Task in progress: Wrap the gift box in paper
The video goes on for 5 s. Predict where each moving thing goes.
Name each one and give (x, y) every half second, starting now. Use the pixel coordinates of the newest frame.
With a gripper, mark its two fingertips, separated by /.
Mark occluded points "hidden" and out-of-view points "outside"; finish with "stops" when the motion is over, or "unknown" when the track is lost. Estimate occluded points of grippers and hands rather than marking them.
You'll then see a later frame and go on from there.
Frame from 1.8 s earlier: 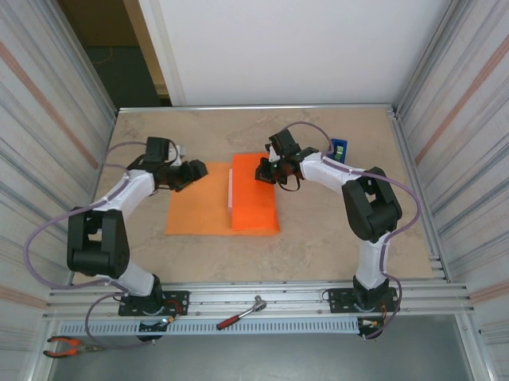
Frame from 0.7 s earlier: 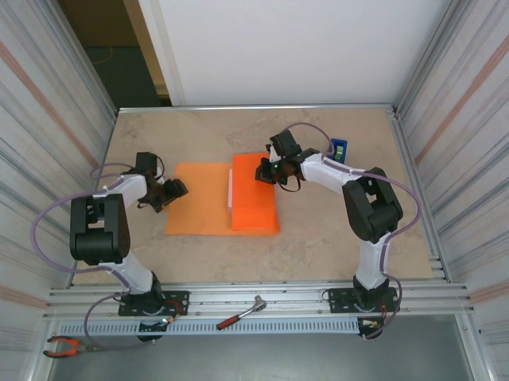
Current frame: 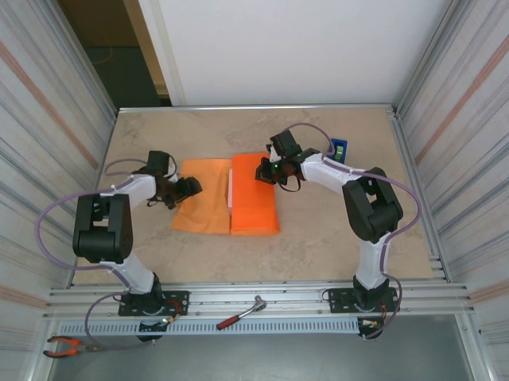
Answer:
orange wrapping paper: (227, 195) (225, 195) (225, 195) (225, 194) (227, 194) (239, 193) (249, 193) (251, 191) stops
robot's left gripper: (184, 200)/(199, 191) (188, 181)/(203, 174) (182, 183)/(195, 176) (180, 197)/(186, 193) (179, 194)/(184, 191) (191, 187)/(191, 186) (238, 192)/(238, 191) (257, 191)/(257, 191) (260, 196)/(261, 195) stops
robot's right gripper: (257, 177)/(258, 178) (257, 177)/(258, 177) (257, 177)/(258, 178) (257, 178)/(257, 178) (257, 178)/(257, 178) (257, 178)/(257, 178) (257, 178)/(257, 178) (256, 178)/(257, 178) (256, 178)/(257, 178) (256, 178)/(257, 178) (264, 166)/(264, 167)

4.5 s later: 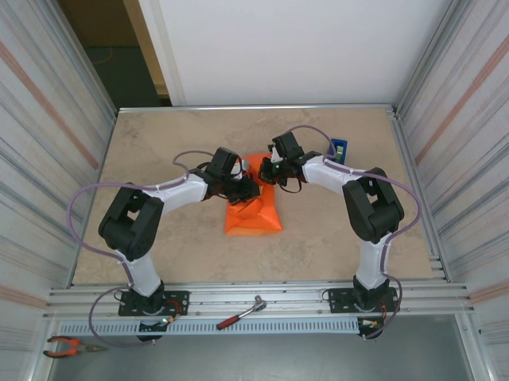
robot's left gripper: (261, 196)/(261, 196) (262, 196)/(262, 195) (263, 196)/(263, 196) (264, 196)/(264, 196) (264, 196)/(264, 196) (264, 196)/(264, 196) (262, 200)/(271, 196) (227, 190)/(238, 182) (229, 193)/(241, 186) (233, 195)/(246, 190) (233, 195)/(247, 192)
robot's right gripper: (256, 178)/(257, 178) (264, 167)/(264, 167) (265, 155)/(281, 166) (266, 161)/(286, 173) (262, 158)/(284, 169) (261, 174)/(281, 183) (264, 177)/(276, 184) stops

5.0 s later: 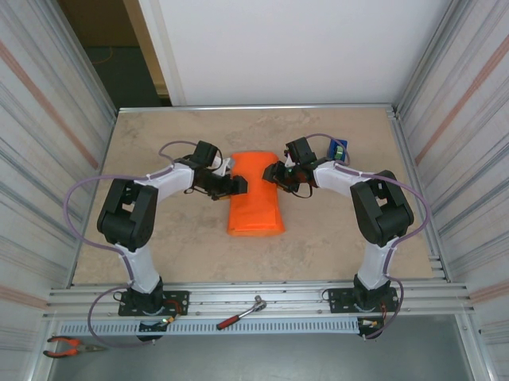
robot's right gripper: (265, 178)/(274, 184) (265, 178)/(274, 184) (272, 161)/(287, 171) (338, 147)/(347, 161) (341, 157)/(346, 165) (337, 160)/(341, 167) (338, 162)/(341, 166) (339, 164)/(339, 164) (338, 161)/(339, 162) (336, 157)/(341, 167) (337, 162)/(341, 169)

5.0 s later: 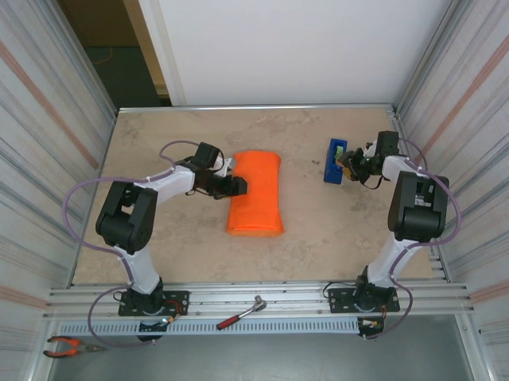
robot's right gripper: (337, 162)/(341, 169) (337, 162)/(340, 166) (339, 164)/(339, 164) (339, 159)/(339, 159) (339, 163)/(339, 163) (338, 172)/(339, 173) (338, 179)/(338, 179) (330, 183)/(330, 183) (316, 176)/(316, 176) (272, 173)/(273, 173) (273, 183)/(273, 183)

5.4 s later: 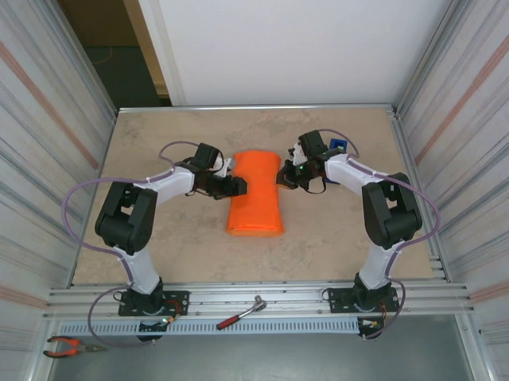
robot's right gripper: (276, 183)/(276, 183) (276, 184)/(276, 184) (276, 183)/(277, 184) (276, 183)/(278, 184) (275, 183)/(278, 184) (275, 182)/(278, 184) (277, 183)/(282, 185) (278, 187)/(283, 188) (280, 190)/(282, 191) (279, 192)/(281, 193) (279, 174)/(280, 174)

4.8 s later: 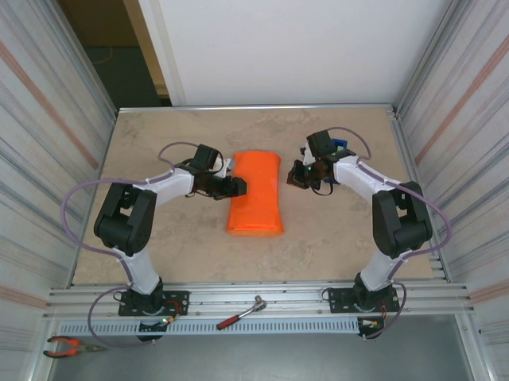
orange wrapping paper: (255, 194) (255, 194) (255, 194) (255, 194) (255, 194) (255, 193) (254, 191) (254, 183) stops
robot's left gripper: (234, 197)/(246, 195) (234, 197)/(246, 195) (234, 195)/(247, 193) (228, 186)/(243, 183) (225, 217)/(241, 213) (223, 207)/(239, 203) (232, 208)/(244, 203) (221, 185)/(235, 178) (223, 170)/(236, 160) (234, 163)/(245, 155) (219, 158)/(234, 148)
robot's right gripper: (288, 182)/(289, 182) (268, 177)/(268, 177) (269, 178)/(273, 180) (263, 192)/(285, 200) (248, 215)/(274, 220) (268, 194)/(292, 205) (265, 190)/(276, 196) (260, 175)/(282, 187) (266, 146)/(286, 159) (263, 150)/(275, 161) (270, 144)/(290, 159)

